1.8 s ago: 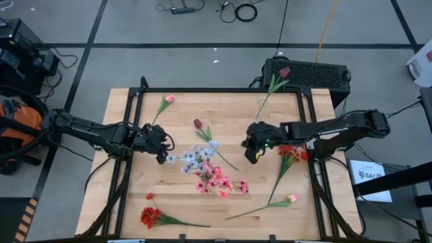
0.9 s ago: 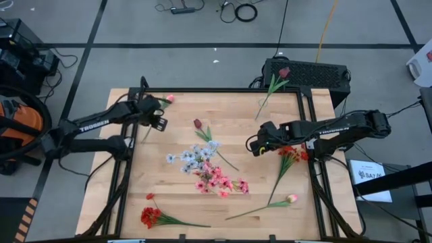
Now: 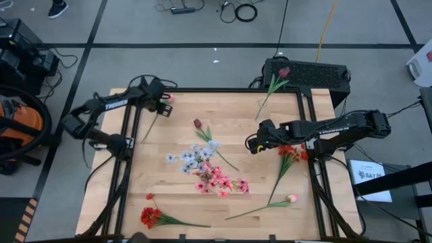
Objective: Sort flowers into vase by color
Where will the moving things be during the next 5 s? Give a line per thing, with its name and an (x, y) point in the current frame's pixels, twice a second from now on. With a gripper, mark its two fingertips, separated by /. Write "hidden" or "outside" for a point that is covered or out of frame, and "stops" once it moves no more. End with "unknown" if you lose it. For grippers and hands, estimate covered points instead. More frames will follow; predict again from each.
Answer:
pink tulip: (159, 114) (161, 115) (165, 117) (167, 105) (160, 103) (166, 118) (163, 139) (162, 157) (164, 173) (166, 188) (175, 186)
robot's left gripper: (156, 108)/(161, 110) (161, 111)/(164, 113) (167, 112)/(167, 112) (168, 99)/(168, 99) (160, 97)/(160, 97) (170, 116)/(170, 116) (170, 139)/(170, 139) (159, 154)/(159, 154) (159, 165)/(158, 165) (170, 187)/(170, 187) (187, 183)/(187, 183)
robot's right gripper: (256, 143)/(256, 143) (255, 143)/(255, 143) (255, 142)/(255, 142) (256, 140)/(256, 140) (262, 147)/(262, 147) (255, 161)/(255, 161) (262, 166)/(262, 166) (262, 166)/(262, 166) (261, 161)/(261, 161) stops

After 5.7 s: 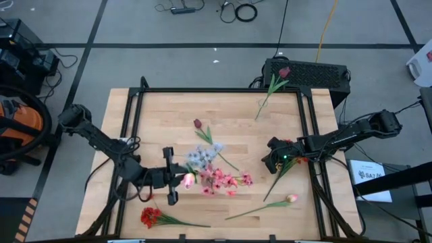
pink tulip: (191, 177) (194, 174) (196, 174) (196, 175) stops
pink blossom sprig: (221, 180) (214, 181) (203, 184) (201, 185) (203, 188) stops
robot's left gripper: (197, 173)/(197, 173) (200, 166)/(200, 166) (205, 168)/(205, 169) (204, 171)/(205, 172) (204, 169)/(205, 174) (191, 168)/(191, 175) (174, 158)/(174, 165) (163, 145)/(163, 151) (160, 143)/(161, 149) stops
robot's right gripper: (261, 161)/(261, 161) (261, 160)/(261, 160) (261, 159)/(261, 159) (261, 159)/(261, 159) (261, 159)/(261, 159) (260, 159)/(260, 159) (244, 145)/(244, 145) (223, 143)/(223, 143) (208, 136)/(210, 135) (205, 143)/(210, 137) (213, 145)/(214, 144)

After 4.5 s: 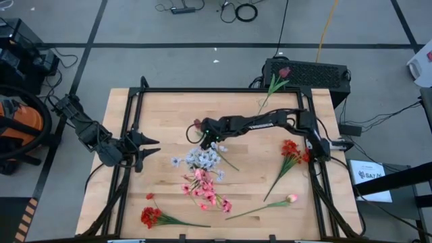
dark red tulip: (213, 142) (215, 144) (225, 136) (231, 114) (252, 103) (263, 96) (271, 90) (276, 84) (271, 84) (268, 87) (266, 91)
robot's left gripper: (160, 143)/(161, 149) (158, 144)/(159, 150) (158, 147)/(157, 153) (172, 151)/(172, 157) (179, 139)/(179, 145) (179, 132)/(179, 137) (178, 129)/(179, 133) stops
robot's right gripper: (205, 142)/(210, 136) (212, 146)/(214, 143) (221, 136)/(221, 136) (226, 114)/(226, 114) (251, 100)/(251, 100) (262, 102)/(262, 102) (276, 88)/(276, 88) (273, 82)/(273, 82) (268, 83)/(268, 83) (264, 89)/(264, 89) (261, 95)/(261, 95)

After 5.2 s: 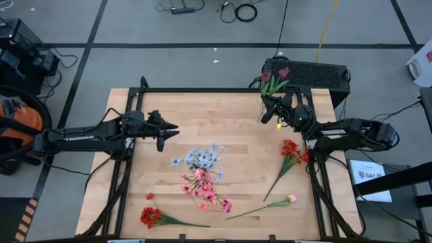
red flower bunch: (288, 161) (288, 161) (288, 161) (288, 161) (288, 161) (288, 161) (286, 161) (274, 152) (276, 119) (283, 80) (273, 72)
robot's left gripper: (178, 127)/(179, 132) (178, 127)/(179, 132) (178, 127)/(179, 132) (178, 129)/(179, 133) (176, 138)/(176, 143) (174, 141)/(173, 146) (174, 143)/(173, 149) (173, 143)/(173, 148) (173, 133)/(174, 138) stops
robot's right gripper: (260, 95)/(262, 94) (261, 95)/(264, 92) (260, 91)/(262, 89) (259, 123)/(259, 123) (282, 154)/(283, 154) (281, 170)/(287, 172) (282, 165)/(292, 168) (276, 160)/(277, 160) (273, 115)/(273, 115) (277, 85)/(277, 85) (268, 74)/(268, 74)

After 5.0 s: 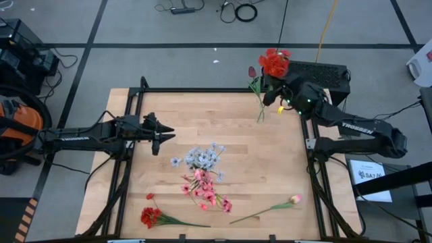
red flower bunch: (273, 72) (269, 88) (270, 90) (270, 93) stops
pink tulip: (273, 208) (273, 208) (273, 208) (273, 208) (273, 208) (273, 208) (273, 208) (273, 208) (273, 208) (260, 196) (241, 180)
robot's right gripper: (268, 74)/(268, 74) (265, 92)/(265, 92) (265, 98)/(267, 97) (261, 95)/(267, 91) (272, 103)/(278, 102) (265, 130)/(267, 131) (268, 171)/(269, 171) (272, 201)/(273, 200) (288, 214)/(288, 214) (276, 185)/(276, 185) (268, 180)/(268, 180)

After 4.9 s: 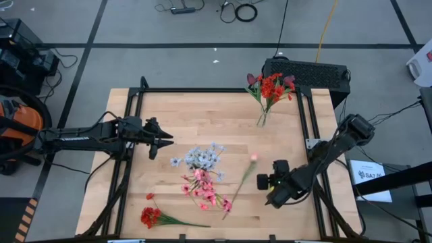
pink tulip: (199, 175) (199, 175) (199, 175) (199, 175) (199, 175) (199, 175) (199, 175) (199, 175) (197, 175) (184, 170) (182, 169)
pink tulip: (243, 181) (241, 179) (244, 180) (249, 174) (256, 164) (263, 154) (259, 138) (243, 149) (223, 158) (218, 159) (217, 156)
light blue flower sprig: (201, 159) (201, 159) (201, 159) (201, 159) (201, 159) (201, 159) (201, 159) (201, 159) (197, 160) (172, 163) (167, 163)
pink blossom sprig: (205, 190) (205, 190) (205, 190) (205, 190) (205, 190) (205, 190) (205, 190) (205, 190) (205, 190) (200, 172) (200, 166)
robot's right gripper: (270, 181)/(271, 181) (247, 171)/(252, 171) (246, 170)/(255, 172) (252, 169)/(254, 169) (254, 152)/(254, 152) (254, 147)/(254, 147) (257, 130)/(257, 130) (244, 147)/(244, 147) (223, 156)/(223, 156) (217, 160)/(217, 160) (216, 153)/(216, 153)

